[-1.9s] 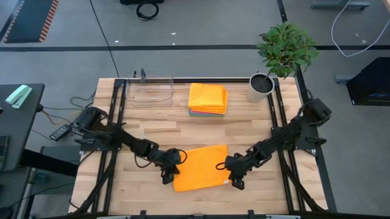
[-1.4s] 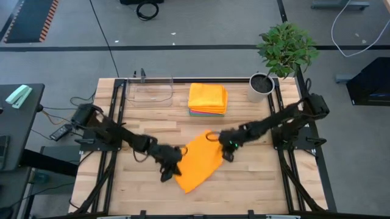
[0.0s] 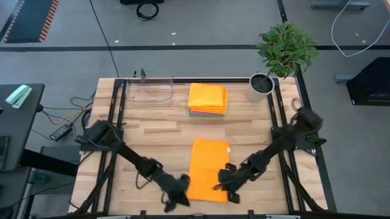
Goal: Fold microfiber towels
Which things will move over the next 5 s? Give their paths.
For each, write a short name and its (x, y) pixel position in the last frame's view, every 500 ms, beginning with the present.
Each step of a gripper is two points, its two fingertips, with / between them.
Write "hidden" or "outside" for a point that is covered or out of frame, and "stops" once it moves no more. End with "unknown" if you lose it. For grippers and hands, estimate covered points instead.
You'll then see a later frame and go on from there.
orange microfiber towel: (209, 170) (209, 170) (209, 170) (209, 170) (210, 171) (211, 176) (211, 181) (212, 185) (212, 181) (213, 177) (213, 173)
robot's left gripper: (189, 203)/(189, 203) (190, 197)/(188, 200) (190, 194)/(183, 201) (191, 194)/(185, 200) (192, 188)/(190, 193) (187, 196)/(187, 196) (189, 197)/(189, 198) (191, 211)/(191, 211) (199, 182)/(199, 182) (197, 173)/(197, 173) (196, 164)/(196, 166)
robot's right gripper: (220, 188)/(220, 188) (234, 206)/(233, 202) (228, 210)/(225, 200) (225, 205)/(221, 194) (224, 202)/(222, 195) (223, 197)/(223, 196) (230, 197)/(230, 197) (231, 209)/(231, 208) (228, 180)/(228, 180) (226, 167)/(226, 167) (227, 164)/(227, 164)

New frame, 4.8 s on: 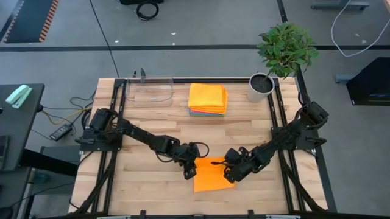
orange microfiber towel: (214, 174) (213, 171) (213, 170) (213, 170) (213, 169) (212, 167) (211, 164) stops
robot's left gripper: (195, 167)/(196, 168) (197, 159)/(198, 162) (197, 147)/(199, 153) (200, 153)/(200, 153) (198, 157)/(198, 157) (198, 157)/(198, 157) (197, 145)/(197, 145) (199, 161)/(199, 161) (196, 171)/(196, 172) (193, 178)/(193, 179) (194, 179)/(193, 184)
robot's right gripper: (227, 166)/(227, 165) (226, 164)/(227, 164) (226, 163)/(226, 163) (226, 162)/(226, 162) (225, 160)/(225, 160) (225, 155)/(225, 155) (226, 155)/(226, 155) (225, 151)/(230, 146) (225, 156)/(226, 156) (223, 152)/(223, 152) (226, 179)/(225, 173)

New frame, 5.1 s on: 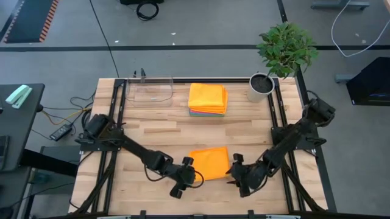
orange microfiber towel: (209, 164) (208, 164) (208, 165) (208, 165) (208, 159) (206, 93) stops
robot's left gripper: (195, 179)/(192, 186) (194, 177)/(192, 186) (193, 180)/(192, 188) (191, 180)/(191, 181) (192, 165)/(192, 165) (192, 100)/(192, 101) (193, 92)/(193, 92) (192, 102)/(192, 102) (190, 99)/(191, 104) (191, 95)/(193, 101) (191, 92)/(191, 93)
robot's right gripper: (227, 182)/(226, 174) (225, 182)/(224, 172) (226, 180)/(225, 172) (226, 175)/(226, 175) (225, 162)/(225, 162) (222, 100)/(222, 100) (222, 92)/(222, 92) (221, 106)/(221, 106) (220, 110)/(222, 107) (224, 92)/(226, 91) (224, 88)/(224, 88)

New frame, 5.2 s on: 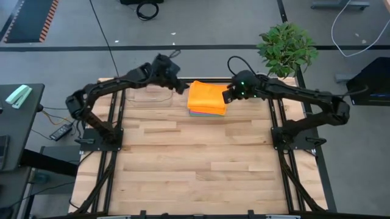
robot's left gripper: (187, 87)/(190, 89) (183, 88)/(193, 90) (187, 95)/(197, 96) (186, 95)/(195, 98) (188, 80)/(198, 84) (189, 72)/(197, 76) (201, 71)/(206, 75) (210, 80)/(210, 80) (210, 85)/(210, 85) (207, 94)/(207, 94) (204, 94)/(204, 94)
robot's right gripper: (225, 93)/(227, 93) (226, 101)/(233, 101) (227, 100)/(234, 102) (226, 100)/(233, 103) (225, 102)/(232, 104) (225, 101)/(232, 103) (228, 92)/(235, 93) (228, 95)/(232, 96) (227, 94)/(232, 95) (226, 96)/(231, 97) (233, 92)/(237, 94)

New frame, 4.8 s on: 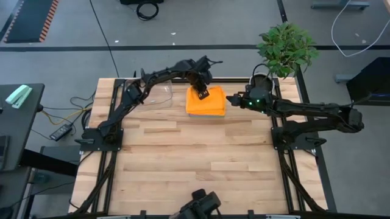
orange microfiber towel: (206, 98) (204, 100) (202, 102) (202, 125) (204, 139) stops
stack of folded colorful towels: (206, 102) (204, 103) (203, 105) (202, 128) (204, 141) stops
robot's left gripper: (205, 93)/(205, 93) (204, 94)/(204, 94) (199, 98)/(199, 99) (198, 119)/(199, 119) (201, 126)/(202, 127) (182, 103)/(186, 108) (175, 118)/(181, 119) (174, 136)/(180, 137) (182, 140)/(188, 140) (183, 141)/(189, 142) (182, 144)/(189, 144)
robot's right gripper: (226, 97)/(230, 98) (229, 93)/(230, 93) (219, 99)/(220, 100) (219, 120)/(220, 120) (223, 135)/(225, 136) (228, 125)/(229, 125) (227, 128)/(232, 127) (226, 133)/(236, 132) (226, 137)/(235, 135) stops

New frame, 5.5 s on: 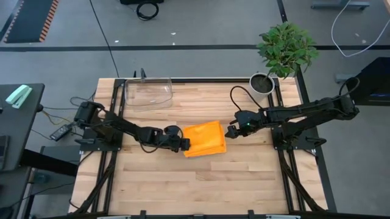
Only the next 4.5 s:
orange microfiber towel: (204, 138) (205, 138) (205, 139) (205, 139) (206, 139) (204, 135) (193, 116) (174, 93) (153, 85) (149, 88)
stack of folded colorful towels: (204, 141) (205, 141) (205, 141) (206, 141) (206, 141) (204, 137) (193, 119) (174, 95) (153, 87) (149, 90)
robot's left gripper: (183, 145)/(189, 145) (185, 147)/(192, 147) (185, 147)/(192, 147) (186, 147)/(193, 146) (189, 145)/(195, 144) (193, 142)/(195, 142) (189, 122)/(191, 122) (167, 99)/(168, 99) (145, 92)/(147, 92) (136, 91)/(138, 91)
robot's right gripper: (225, 136)/(234, 135) (223, 137)/(232, 136) (218, 138)/(228, 136) (213, 140)/(223, 138) (213, 141)/(220, 140) (214, 140)/(215, 140) (204, 120)/(206, 120) (182, 94)/(183, 94) (158, 87)/(159, 86) (155, 90)/(156, 90)

